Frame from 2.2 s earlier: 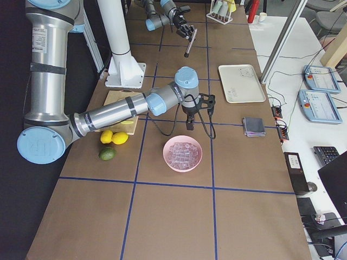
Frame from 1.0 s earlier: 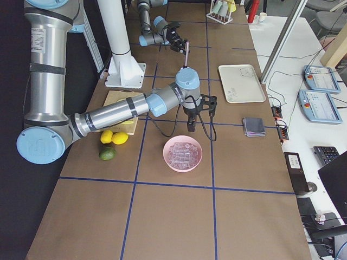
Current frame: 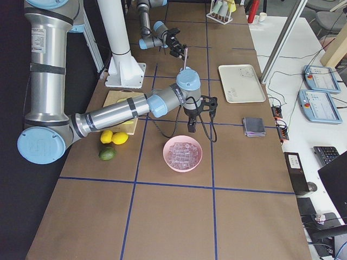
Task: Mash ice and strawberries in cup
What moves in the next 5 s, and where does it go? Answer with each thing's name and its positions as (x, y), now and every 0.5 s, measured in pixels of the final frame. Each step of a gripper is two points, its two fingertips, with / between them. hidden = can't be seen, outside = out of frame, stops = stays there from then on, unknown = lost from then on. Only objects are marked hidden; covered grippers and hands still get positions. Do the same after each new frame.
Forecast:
steel muddler with black tip: (185, 61) (186, 57) (188, 53) (195, 47) (202, 41) (203, 32) (198, 20) (193, 18) (189, 17) (188, 19) (188, 21)
robot's left gripper: (187, 57)/(184, 59) (187, 56)/(184, 57) (190, 49)/(187, 51) (197, 43)/(194, 45) (206, 41)/(204, 43) (209, 26)/(208, 27) (200, 17)/(200, 18) (191, 14)/(190, 16) (191, 17)/(191, 19) (192, 19)/(192, 21) (191, 21)/(191, 23)
robot's right gripper: (196, 115)/(194, 130) (196, 115)/(194, 130) (197, 115)/(194, 131) (197, 116)/(194, 132) (197, 117)/(194, 133) (196, 119)/(193, 134) (196, 121)/(192, 137) stops

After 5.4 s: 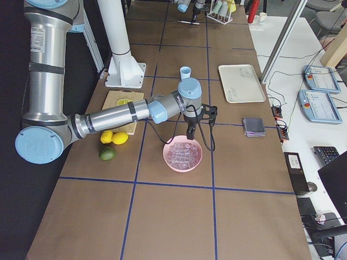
robot's left gripper: (191, 22)/(190, 24) (191, 22)/(190, 24) (191, 21)/(190, 25) (193, 17)/(192, 23) (194, 4)/(193, 10) outside outside stops
robot's right gripper: (196, 122)/(192, 138) (196, 123)/(192, 139) (196, 123)/(192, 139) (196, 123)/(193, 139) (194, 137)/(194, 154) (189, 154)/(190, 172) (187, 160)/(187, 179) stops

